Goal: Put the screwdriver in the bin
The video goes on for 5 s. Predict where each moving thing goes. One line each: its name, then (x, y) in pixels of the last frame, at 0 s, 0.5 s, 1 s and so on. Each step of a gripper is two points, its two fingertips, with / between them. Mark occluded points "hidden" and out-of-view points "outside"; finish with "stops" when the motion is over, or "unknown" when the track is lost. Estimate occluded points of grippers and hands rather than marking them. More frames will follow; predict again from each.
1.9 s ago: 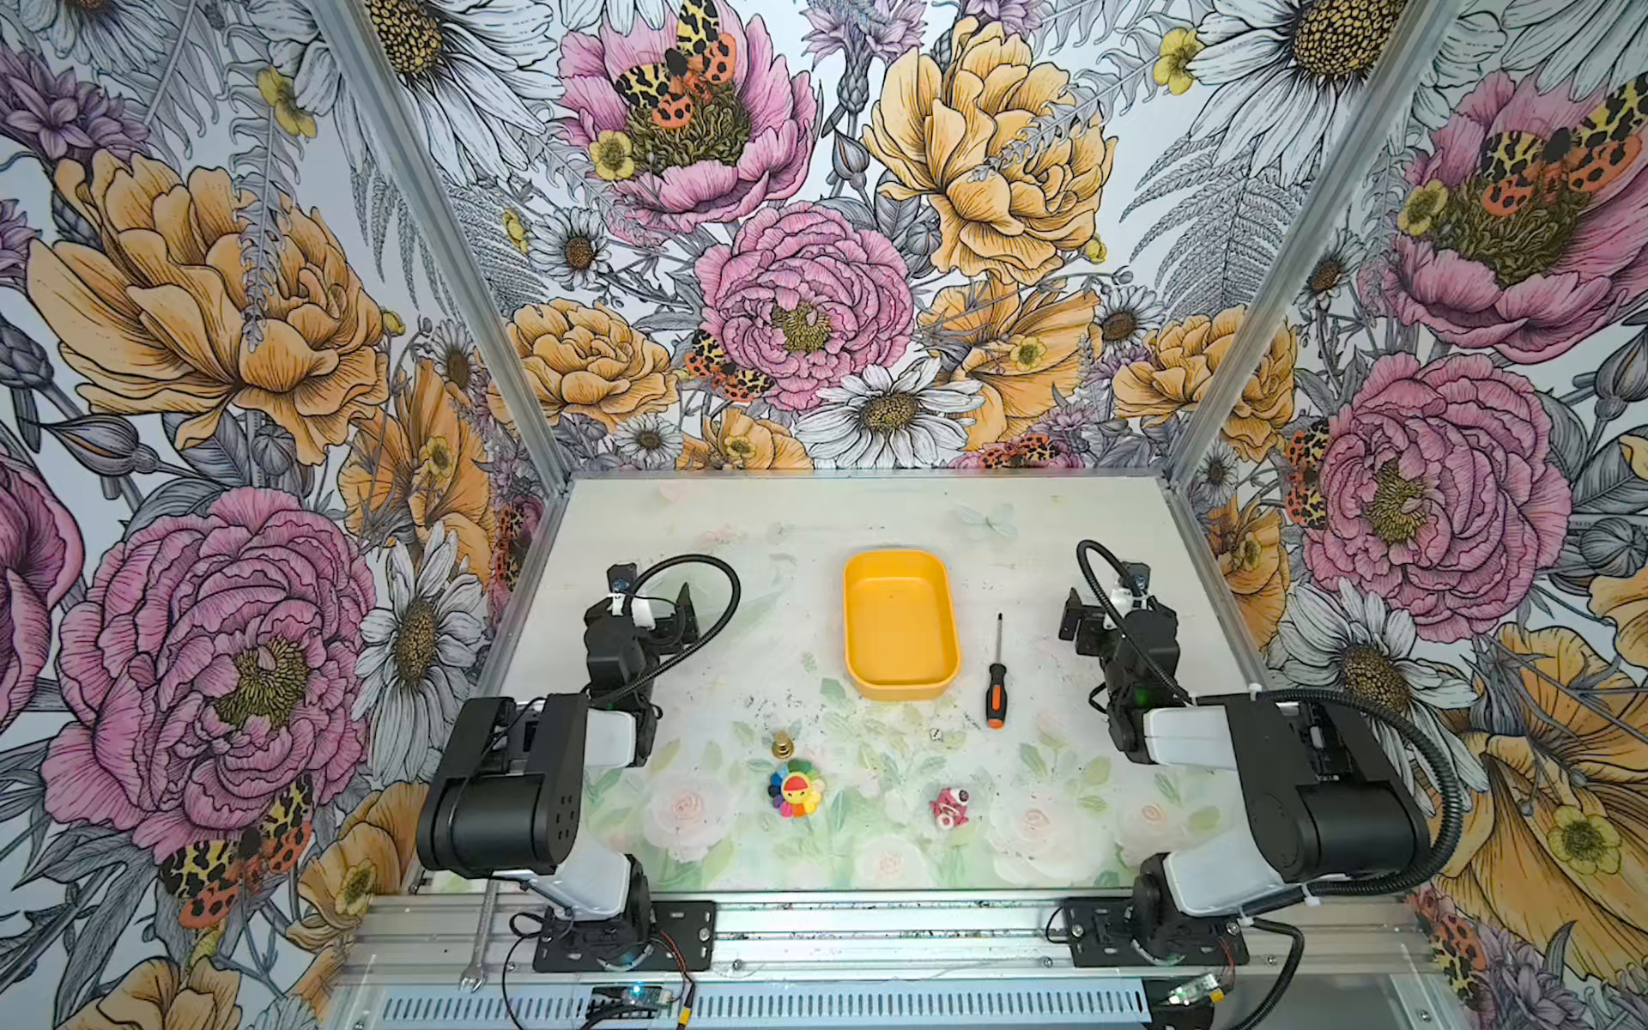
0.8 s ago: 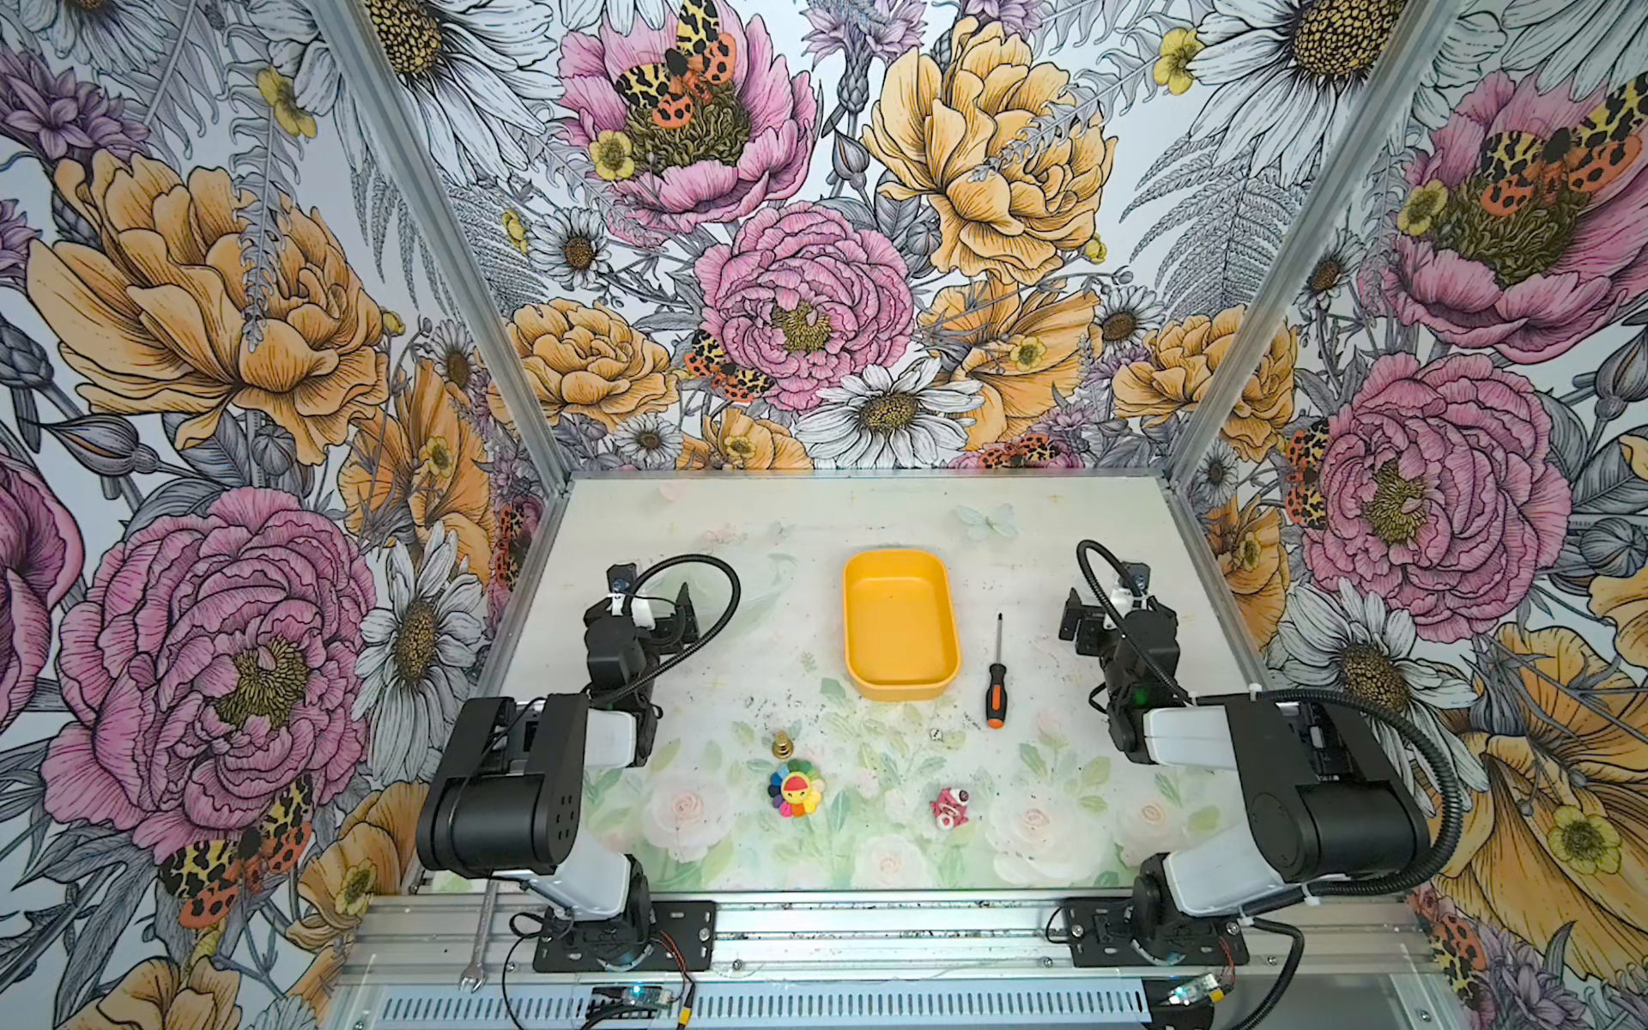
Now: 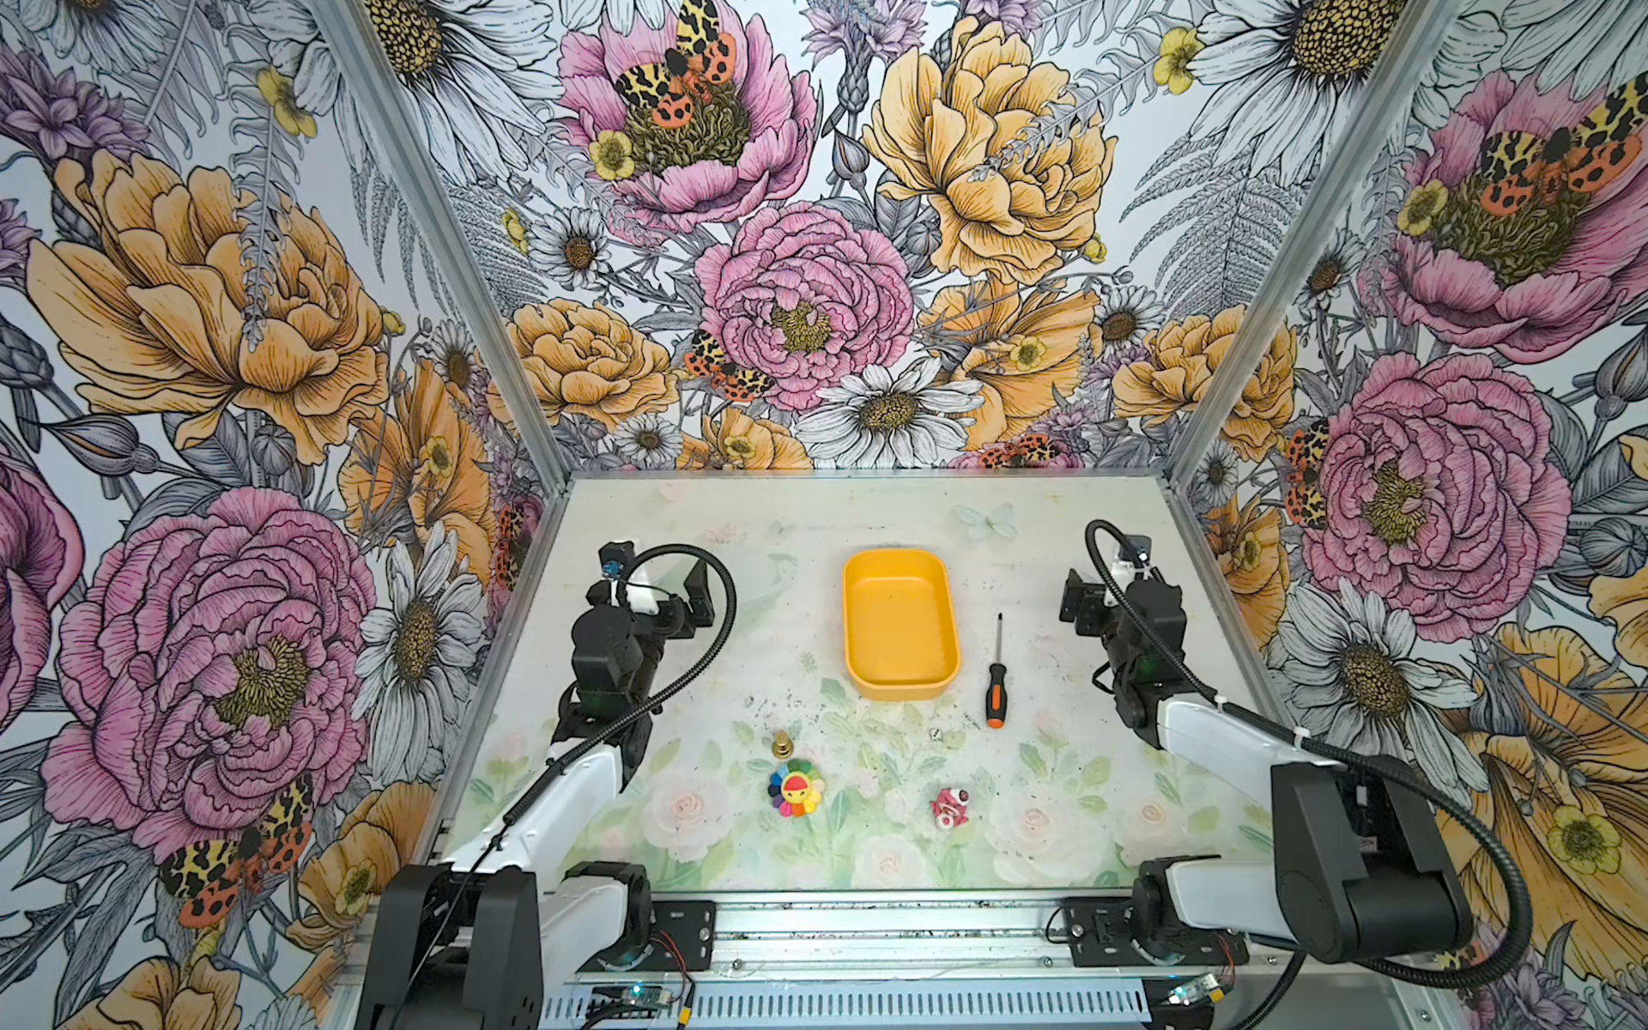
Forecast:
black and orange screwdriver: (997, 677) (997, 677) (997, 677) (996, 677) (994, 675) (1002, 595) (945, 564) (903, 584) (902, 609) (903, 623) (904, 630)
left gripper: (636, 564)/(700, 564) (695, 582)/(752, 595) (712, 586)/(767, 601) (718, 589)/(772, 605) (714, 587)/(768, 603) (710, 587)/(766, 601) (703, 586)/(762, 598) (698, 585)/(757, 597) stops
right gripper: (1071, 574)/(1133, 574) (986, 626)/(1040, 618) (978, 669)/(1027, 661) (984, 690)/(1022, 683) (986, 690)/(1009, 685) (993, 614)/(1014, 609) (935, 585)/(957, 579) (893, 604)/(916, 599) (891, 627)/(915, 622) (893, 639)/(914, 634) (894, 645)/(914, 640)

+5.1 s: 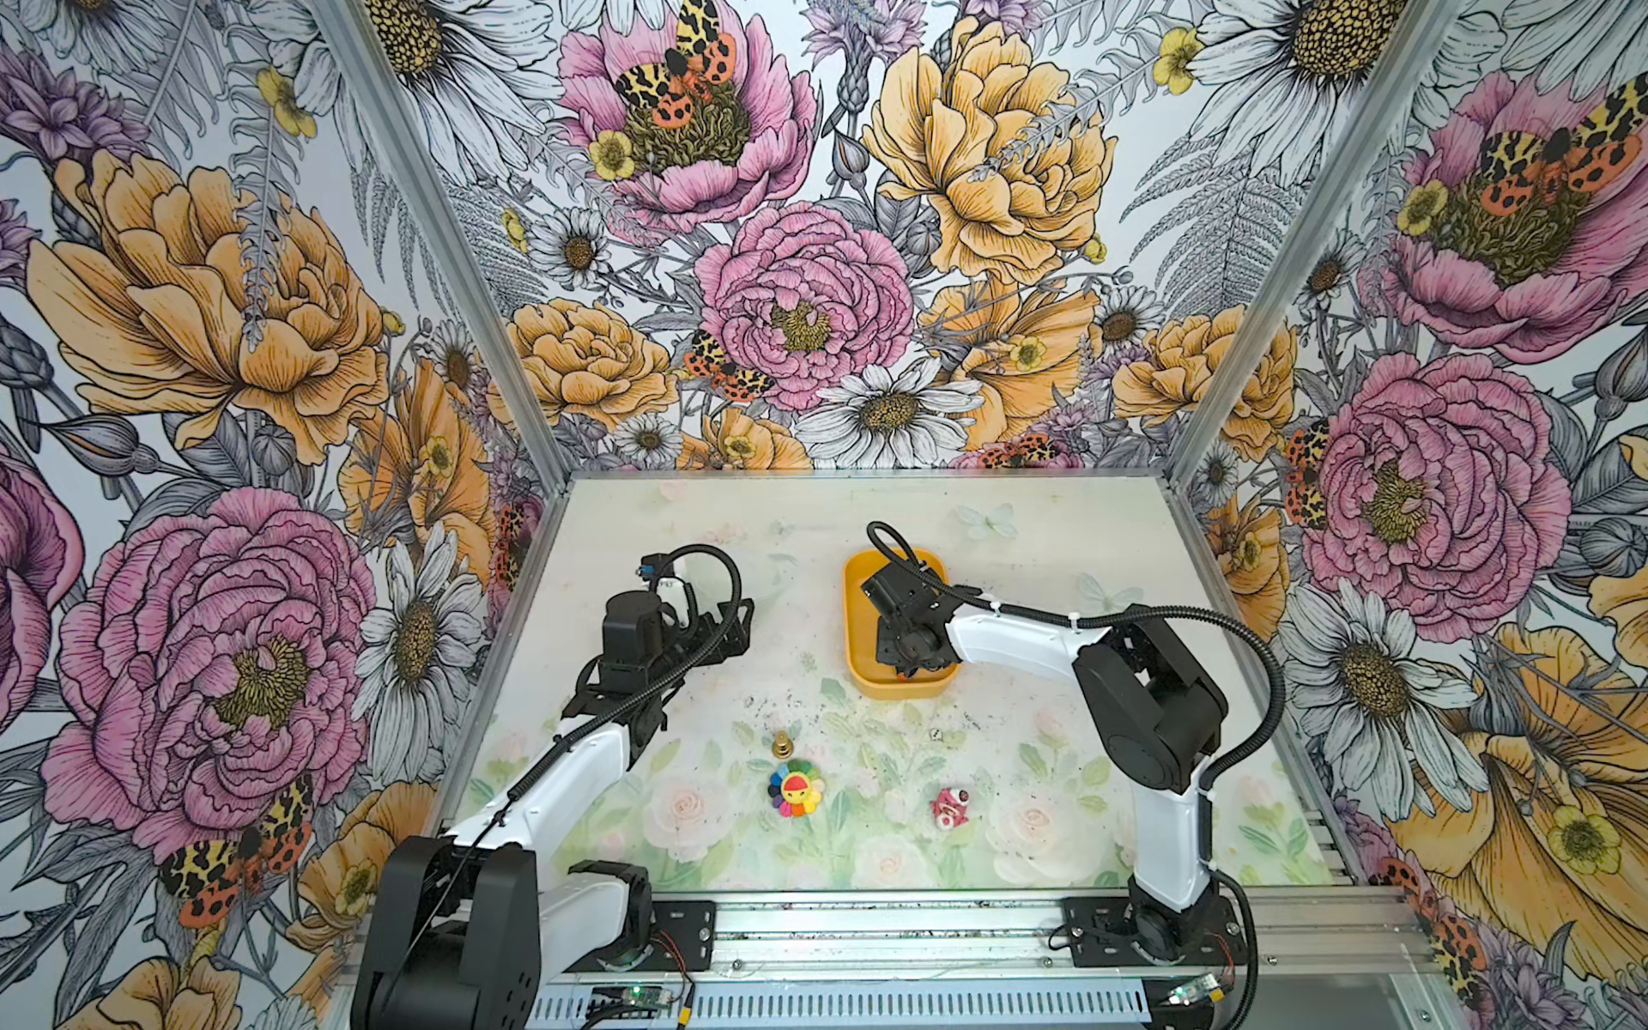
left gripper: (690, 587)/(749, 603) (688, 587)/(748, 601) (662, 580)/(722, 585) (634, 591)/(693, 591) stops
right gripper: (894, 646)/(914, 641) (889, 637)/(930, 629) (974, 583)/(1018, 576) (1089, 602)/(1135, 600) (1084, 600)/(1130, 598) stops

